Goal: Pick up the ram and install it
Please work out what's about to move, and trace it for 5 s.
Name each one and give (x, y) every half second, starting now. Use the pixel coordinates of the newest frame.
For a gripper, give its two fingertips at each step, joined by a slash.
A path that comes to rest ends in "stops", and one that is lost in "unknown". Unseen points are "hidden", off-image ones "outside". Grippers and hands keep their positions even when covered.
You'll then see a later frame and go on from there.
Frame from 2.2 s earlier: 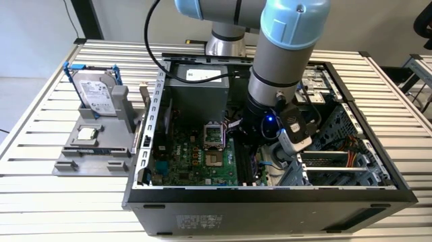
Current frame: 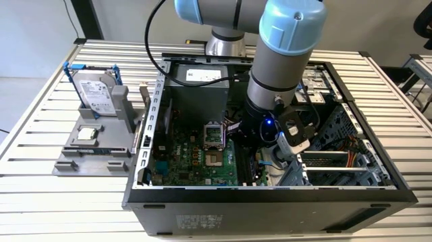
gripper: (251, 154)/(251, 154) (251, 154)/(251, 154) (251, 155)/(251, 155) (251, 155)/(251, 155) (251, 155)/(251, 155) (270, 152)/(233, 151) (272, 147)/(234, 147) (274, 143)/(235, 142) (261, 144)/(247, 144) (254, 146)/(254, 146) (254, 146)/(254, 146)

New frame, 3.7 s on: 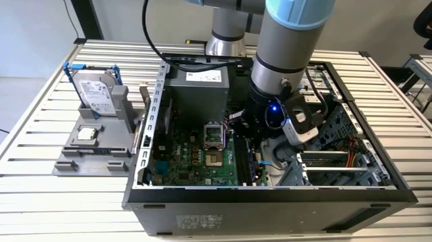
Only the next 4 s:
gripper: (274, 142)/(235, 142) (254, 146)/(254, 146) stops

